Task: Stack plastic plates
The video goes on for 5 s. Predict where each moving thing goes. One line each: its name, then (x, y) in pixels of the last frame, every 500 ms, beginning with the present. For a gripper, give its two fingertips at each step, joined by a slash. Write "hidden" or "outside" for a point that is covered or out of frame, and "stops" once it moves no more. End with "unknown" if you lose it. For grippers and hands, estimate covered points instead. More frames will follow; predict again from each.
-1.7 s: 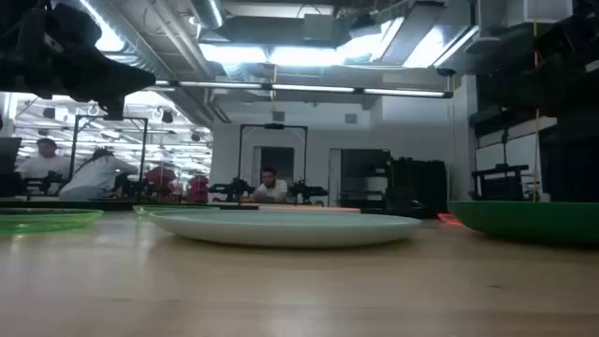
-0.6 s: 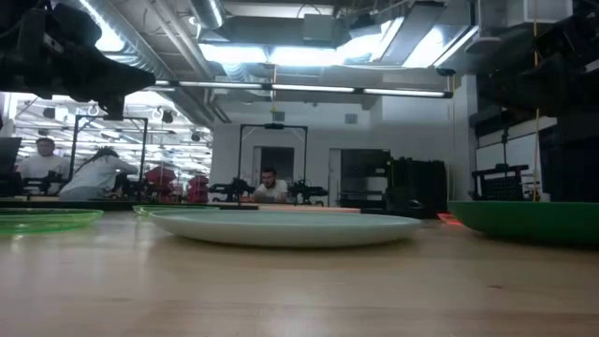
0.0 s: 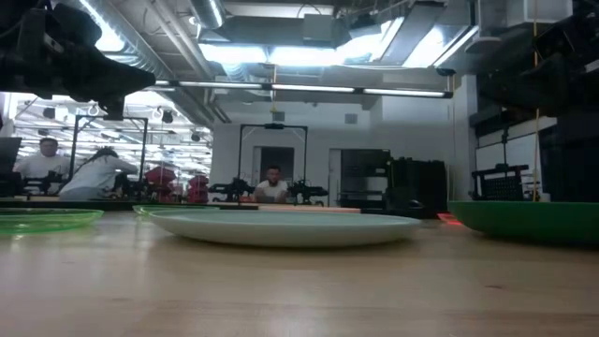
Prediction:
robot's left gripper: (154, 79)/(154, 79) (154, 79)/(154, 79) (154, 79)/(154, 79) (154, 45)/(154, 45) (164, 49)/(164, 49) (167, 52)/(167, 52) (167, 53)/(167, 53) (168, 57)/(168, 57) stops
robot's right gripper: (486, 89)/(484, 90) (486, 89)/(484, 90) (486, 89)/(484, 90) (484, 86)/(482, 88) (466, 83)/(465, 85) (457, 115)/(457, 116) (462, 155)/(460, 157) (447, 152)/(444, 153) (478, 192)/(466, 192) (481, 209)/(466, 207) (474, 213)/(468, 213)

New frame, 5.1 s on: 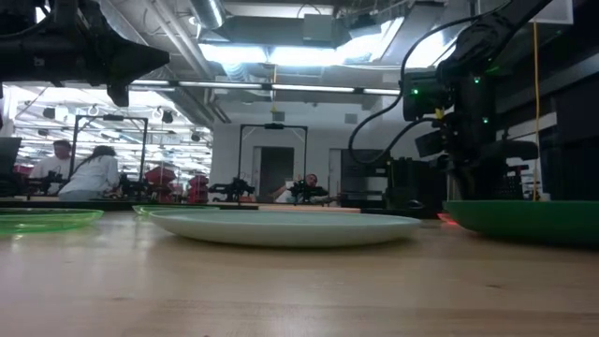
dark green plate: (573, 222) (546, 220) (532, 210) (474, 162) (385, 135) (313, 143) (292, 180) (295, 194) (297, 203) stops
robot's left gripper: (169, 58)/(169, 58) (168, 46)/(168, 46) (170, 55)/(170, 55) (171, 71)/(171, 71) (171, 64)/(171, 64) (171, 65)/(171, 64) (171, 65)/(171, 64) (171, 65)/(171, 64) (171, 63)/(171, 63) (170, 58)/(170, 58) (168, 55)/(168, 55)
robot's right gripper: (474, 213)/(470, 213) (463, 201)/(463, 201) (459, 174)/(459, 174) (426, 127)/(426, 127) (369, 105)/(369, 105) (324, 127)/(324, 127) (317, 170)/(317, 170) (305, 176)/(306, 177) (316, 153)/(318, 158) (343, 124)/(340, 126) (377, 142)/(372, 146)

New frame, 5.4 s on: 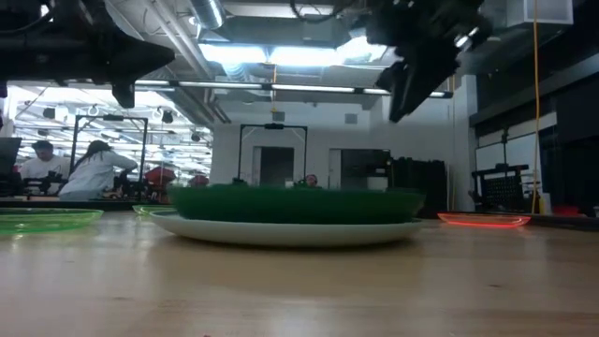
magenta plate: hidden hidden hidden hidden hidden hidden hidden hidden hidden (583, 66) (514, 52)
robot's left gripper: (176, 56)/(176, 56) (177, 58)/(177, 57) (175, 44)/(175, 43) (175, 41)/(175, 40) (175, 45)/(175, 44) (175, 45)/(175, 44) (175, 43)/(175, 43) stops
robot's right gripper: (406, 104)/(395, 112) (472, 78)/(453, 93) (543, 74)/(514, 91) outside/(591, 108) outside outside outside outside outside (563, 117)/(563, 117) (467, 103)/(467, 103)

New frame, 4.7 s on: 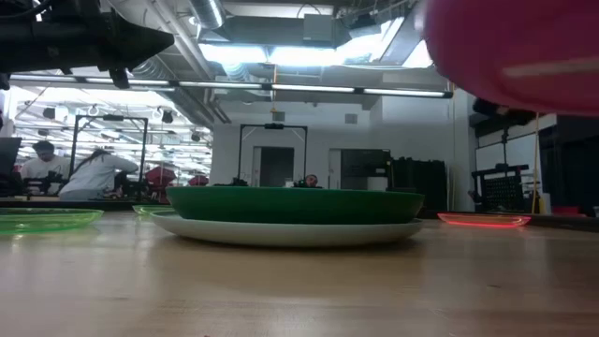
magenta plate: (562, 51) (482, 52) (388, 66) (322, 103) (300, 155) hidden hidden hidden hidden hidden hidden
robot's right gripper: (519, 103)/(519, 103) (443, 106)/(443, 107) (380, 99)/(380, 100) (343, 117)/(343, 117) (334, 163)/(335, 163) (327, 173)/(328, 174) (325, 146)/(329, 154) (339, 123)/(345, 128) (348, 138)/(356, 144) (336, 149)/(344, 156) (333, 175)/(342, 179)

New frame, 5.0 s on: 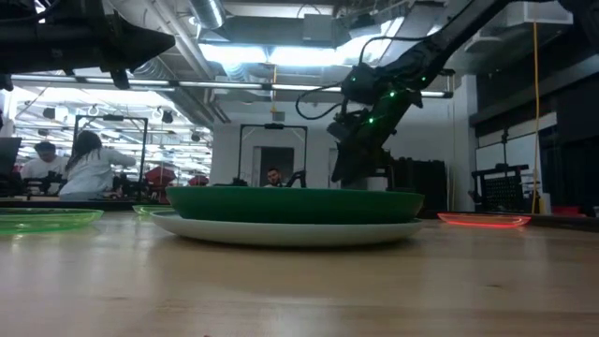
peach plate: hidden hidden hidden hidden hidden (314, 174) (313, 137) (316, 130) (305, 161) (298, 180) hidden
robot's right gripper: (333, 175)/(342, 179) (344, 203)/(353, 205) (348, 212)/(353, 212) (349, 211)/(349, 211) (338, 189)/(338, 189) (339, 158)/(339, 158) (329, 131)/(329, 131) (320, 130)/(320, 130) (309, 150)/(309, 150) (301, 182)/(301, 182) (298, 177)/(301, 181)

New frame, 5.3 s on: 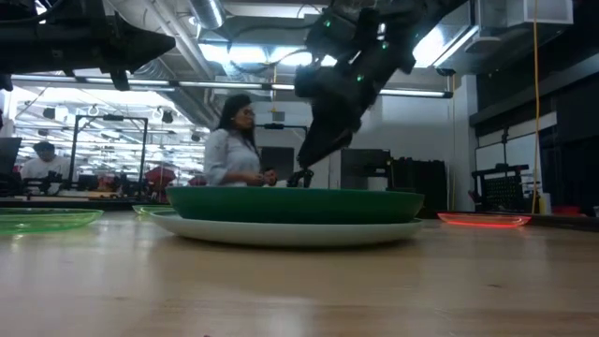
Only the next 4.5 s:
translucent orange plate: (484, 220) (484, 220) (484, 220) (484, 220) (484, 220) (482, 220) (479, 219) (475, 219) (463, 217) (433, 207)
robot's right gripper: (299, 152)/(302, 157) (348, 116)/(349, 120) (418, 152)/(420, 151) (450, 189)/(454, 185) (450, 196)/(456, 193) (458, 218)/(464, 212) (457, 220)/(461, 215) (458, 219)/(458, 218) (447, 214)/(447, 213) (423, 200)/(423, 200)

